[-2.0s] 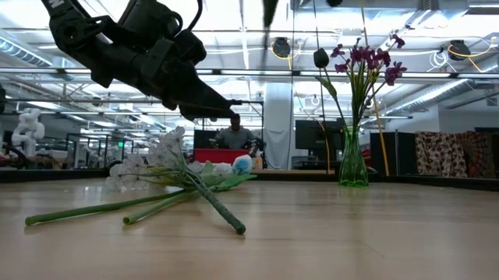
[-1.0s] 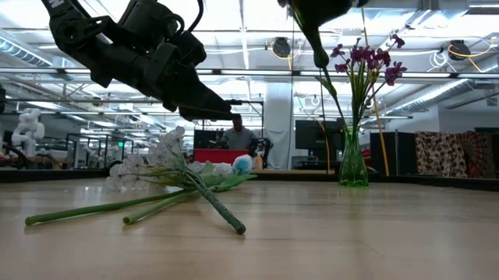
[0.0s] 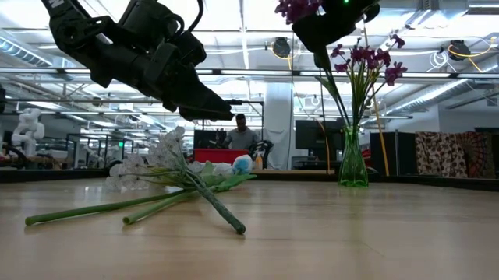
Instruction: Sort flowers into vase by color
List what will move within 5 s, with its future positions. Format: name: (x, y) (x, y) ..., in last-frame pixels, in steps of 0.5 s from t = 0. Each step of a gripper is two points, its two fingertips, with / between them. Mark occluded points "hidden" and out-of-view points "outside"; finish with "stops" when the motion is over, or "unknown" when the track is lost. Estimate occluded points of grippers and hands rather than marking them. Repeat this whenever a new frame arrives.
purple flower bunch: (318, 46) (320, 44) (324, 49) (325, 51) (326, 52) (327, 54) (328, 57) (329, 61) (330, 62) stops
robot's right gripper: (314, 48)/(315, 47) (317, 48)/(317, 48) (322, 53)/(322, 52) (323, 55)/(323, 55) (323, 58)/(325, 58) (321, 62)/(324, 61) (323, 68)/(327, 67) (326, 70)/(330, 69) (326, 73)/(330, 72) (322, 74)/(334, 71) (322, 75)/(336, 71)

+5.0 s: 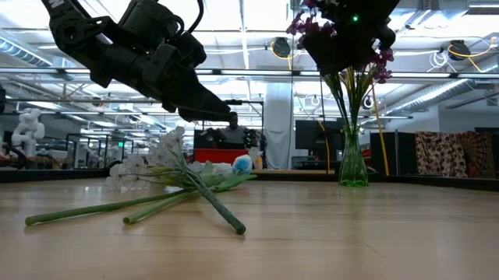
robot's right gripper: (322, 75)/(336, 71) (329, 77)/(341, 74) (329, 70)/(341, 67) (335, 35)/(347, 32) (322, 64)/(337, 57) (313, 75)/(322, 68) (324, 64)/(329, 57) (338, 56)/(346, 50) (330, 61)/(343, 53) (329, 60)/(334, 57) (331, 61)/(331, 60)

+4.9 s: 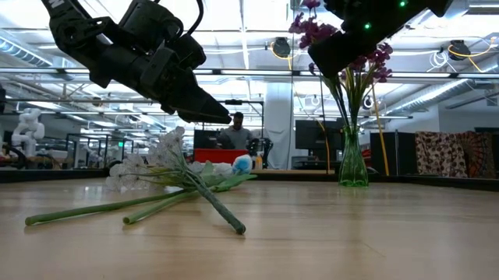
purple flower bunch: (330, 67) (330, 71) (330, 75) (331, 79) (333, 84) (337, 89) stops
robot's left gripper: (229, 120)/(226, 114) (229, 120)/(226, 114) (229, 120)/(226, 115) (229, 120)/(226, 115) (229, 121)/(225, 116) (229, 121)/(225, 116) (229, 121)/(225, 116) (227, 124)/(224, 118) (229, 121)/(226, 116) (241, 100)/(242, 93) (243, 62)/(246, 48)
robot's right gripper: (331, 60)/(332, 59) (332, 63)/(332, 63) (333, 69)/(333, 69) (334, 68)/(334, 68) (334, 75)/(334, 75) (341, 89)/(341, 89) (338, 92)/(345, 90) (350, 70)/(361, 72) (389, 51)/(392, 60) (399, 79)/(401, 87) (386, 138)/(390, 144)

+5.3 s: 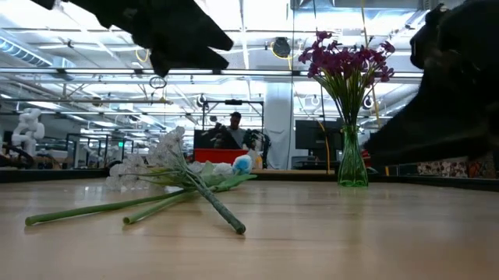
white flower bunch: (172, 175) (172, 175) (172, 175) (172, 175) (172, 175) (172, 175) (170, 176) (169, 177) (175, 166) (212, 105) (249, 44)
robot's left gripper: (229, 64)/(232, 45) (219, 42)/(224, 25) (238, 74)/(239, 73) (205, 114)/(216, 107) (185, 135)/(208, 128) (178, 155)/(205, 148) (172, 180)/(198, 177) (187, 178)/(188, 178) (200, 163)/(200, 163) (225, 110)/(225, 110) (264, 36)/(265, 36)
robot's right gripper: (366, 150)/(374, 163) (348, 99)/(349, 126) (369, 104)/(362, 137) (384, 98)/(372, 136) (396, 95)/(380, 135) (405, 95)/(388, 137) (409, 94)/(390, 136) (409, 94)/(390, 136) (409, 96)/(390, 137) (405, 97)/(387, 134) (406, 94)/(386, 127)

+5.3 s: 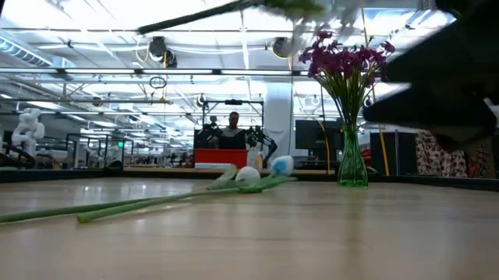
white flower bunch: (271, 8) hidden hidden hidden hidden hidden hidden hidden (470, 8) hidden hidden
robot's right gripper: (383, 81)/(366, 117) outside outside outside outside outside outside outside outside outside outside

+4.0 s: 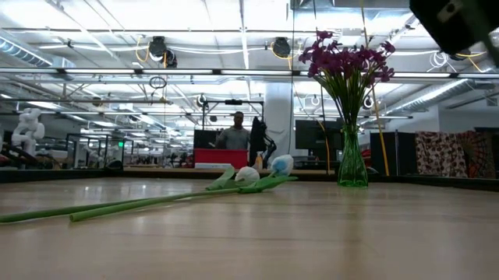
robot's right gripper: outside outside outside outside outside outside outside/(432, 8) outside/(432, 10) outside/(432, 10) outside/(432, 10) outside/(420, 30)

